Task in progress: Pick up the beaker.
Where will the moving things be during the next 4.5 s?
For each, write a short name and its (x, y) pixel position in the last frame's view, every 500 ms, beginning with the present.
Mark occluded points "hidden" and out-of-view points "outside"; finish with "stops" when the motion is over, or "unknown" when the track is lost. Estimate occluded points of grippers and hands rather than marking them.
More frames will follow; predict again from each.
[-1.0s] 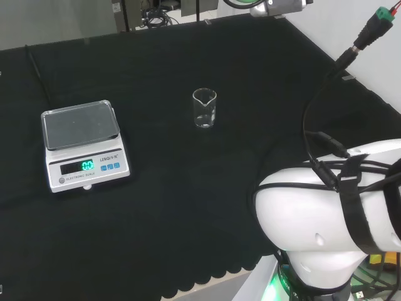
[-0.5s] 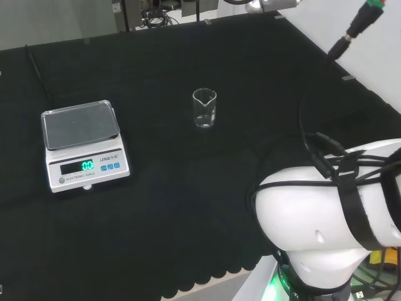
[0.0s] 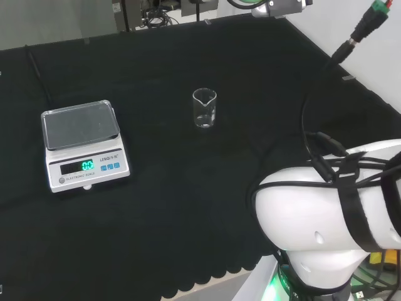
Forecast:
clear glass beaker: (204, 108) (204, 108) (204, 108) (204, 108) (204, 108) (204, 108) (205, 108) (206, 108) (211, 109) (214, 109)
robot's hand: outside outside (189, 48) (195, 65) (194, 76) (195, 77) (195, 84) (194, 92) (205, 100) (203, 104)

